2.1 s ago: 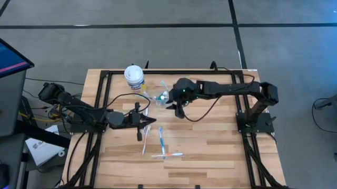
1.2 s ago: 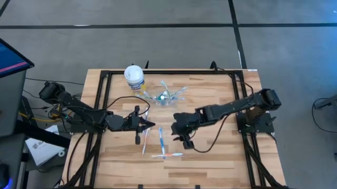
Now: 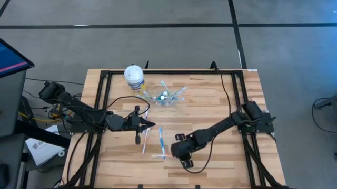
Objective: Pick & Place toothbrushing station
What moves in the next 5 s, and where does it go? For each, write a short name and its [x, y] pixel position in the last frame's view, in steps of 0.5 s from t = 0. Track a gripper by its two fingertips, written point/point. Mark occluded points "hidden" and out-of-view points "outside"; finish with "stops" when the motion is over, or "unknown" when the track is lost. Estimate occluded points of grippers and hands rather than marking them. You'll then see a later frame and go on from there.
orange and white toothbrush: [167, 155] [167, 155] [169, 155] [169, 151] [168, 142] [171, 130] [168, 125] [167, 123] [166, 122] [166, 121] [164, 119]
robot's left gripper: [155, 124]/[155, 124] [155, 124]/[155, 124] [155, 124]/[155, 124] [155, 124]/[155, 124] [155, 123]/[155, 124] [152, 119]/[152, 119] [151, 114]/[151, 119] [152, 111]/[151, 118] [154, 112]/[154, 118] [155, 112]/[154, 117] [154, 115]/[154, 115]
robot's right gripper: [178, 158]/[177, 153] [179, 157]/[178, 153] [180, 154]/[180, 154] [179, 148]/[178, 148] [178, 140]/[178, 140] [178, 132]/[178, 131] [173, 126]/[173, 126] [171, 124]/[171, 124] stops

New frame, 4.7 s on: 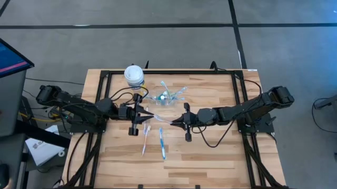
orange and white toothbrush: [166, 121] [163, 117] [160, 113] [157, 107] [155, 98] [153, 91] [153, 91] [155, 93] [155, 94] [152, 97] [150, 98]
robot's left gripper: [155, 114]/[154, 116] [155, 115]/[155, 115] [153, 111]/[153, 111] [152, 98]/[152, 98] [150, 86]/[150, 86] [149, 81]/[149, 81] [150, 81]/[150, 81] [153, 84]/[153, 84] [153, 84]/[153, 84] [153, 83]/[154, 85] [153, 82]/[157, 87]

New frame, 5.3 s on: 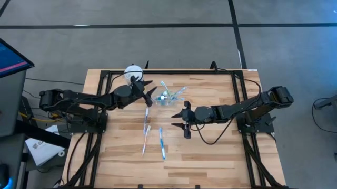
orange and white toothbrush: [146, 141] [146, 141] [146, 141] [146, 141] [146, 141] [146, 141] [146, 140] [148, 139] [152, 141] [154, 137] [155, 136]
robot's left gripper: [153, 82]/[157, 87] [158, 92]/[160, 99] [159, 112]/[159, 119] [151, 132]/[151, 139] [145, 142]/[146, 147] [141, 148]/[143, 153] [141, 148]/[143, 152] [142, 147]/[143, 149] [143, 147]/[143, 147] [145, 143]/[145, 143] [147, 139]/[148, 140]

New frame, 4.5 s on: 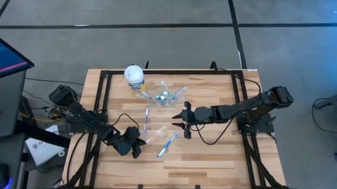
orange and white toothbrush: [154, 136] [156, 136] [157, 135] [158, 135] [158, 135] [160, 130] [162, 119] [166, 105] [171, 93] [173, 89] [172, 88]
robot's left gripper: [145, 143]/[145, 143] [148, 139]/[148, 140] [150, 140]/[150, 140] [151, 140]/[151, 140] [151, 140]/[151, 140] [150, 136]/[151, 140] stops
robot's right gripper: [172, 124]/[172, 119] [170, 123]/[170, 117] [169, 127]/[168, 120] [169, 127]/[169, 123] [169, 125]/[169, 125] [169, 124]/[169, 124] [168, 111]/[168, 111] [167, 98]/[167, 98] [171, 83]/[171, 83] [173, 76]/[173, 76] [174, 76]/[174, 76]

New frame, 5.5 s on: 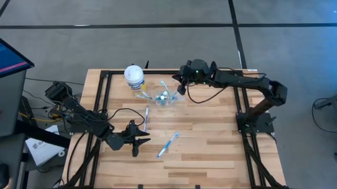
robot's right gripper: [172, 77]/[172, 77] [170, 81]/[170, 81] [170, 82]/[170, 82] [169, 84]/[170, 81] [168, 82]/[170, 77] [168, 93]/[168, 87] [171, 110]/[171, 105] [176, 125]/[174, 120] [181, 131]/[180, 128] stops

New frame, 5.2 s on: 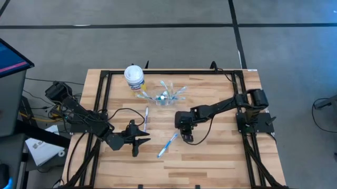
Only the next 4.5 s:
blue and white toothbrush: [167, 145] [167, 145] [168, 144] [171, 138] [173, 131] [174, 125] [171, 124] [167, 124] stops
robot's left gripper: [150, 135]/[150, 139] [150, 135]/[150, 139] [150, 135]/[150, 139] [150, 135]/[150, 139] [150, 135]/[150, 139] [149, 131]/[150, 135] [150, 129]/[151, 133] [157, 125]/[157, 129] [162, 119]/[162, 123] [163, 119]/[162, 123]
robot's right gripper: [181, 134]/[181, 130] [181, 135]/[180, 132] [180, 133]/[180, 133] [180, 129]/[179, 129] [179, 119]/[179, 119] [176, 116]/[176, 116] [171, 117]/[171, 117] [169, 117]/[169, 117] stops

